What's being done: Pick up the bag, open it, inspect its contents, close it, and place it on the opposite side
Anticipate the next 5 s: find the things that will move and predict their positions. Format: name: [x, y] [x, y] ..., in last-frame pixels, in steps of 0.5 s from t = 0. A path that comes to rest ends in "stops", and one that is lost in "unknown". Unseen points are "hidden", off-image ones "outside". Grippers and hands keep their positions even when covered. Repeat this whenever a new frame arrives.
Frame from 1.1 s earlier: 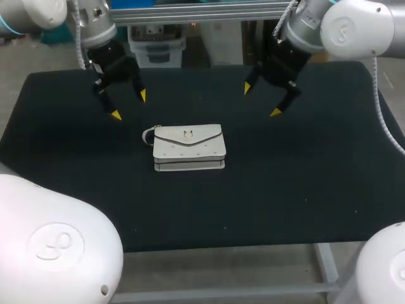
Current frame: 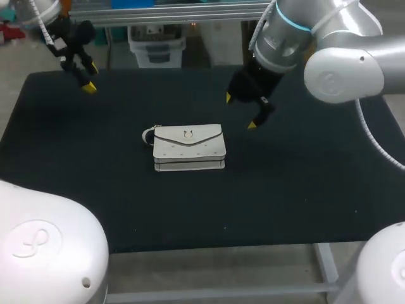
robot's left gripper: [93, 78] [68, 72] [67, 71] [55, 65] [46, 64] [48, 64] [48, 69] [49, 73] stops
robot's right gripper: [240, 110] [240, 114] [232, 111] [234, 125] [236, 140] [238, 139] [230, 142] [228, 141] [226, 138] [221, 137] [218, 139]

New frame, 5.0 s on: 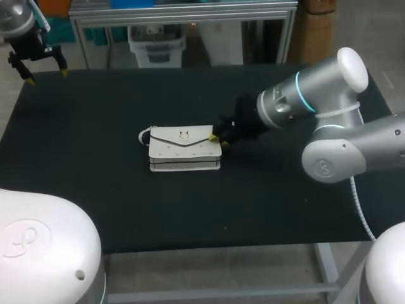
white handbag: [184, 148] [190, 145] [209, 137] [242, 125] [257, 122] [273, 111] [295, 94] [311, 82] [331, 86] [333, 88] [335, 89]
robot's right gripper: [218, 139] [217, 140] [238, 126] [274, 112] [290, 107] [302, 92] [321, 72] [336, 59] [361, 70] [365, 77] [364, 78]

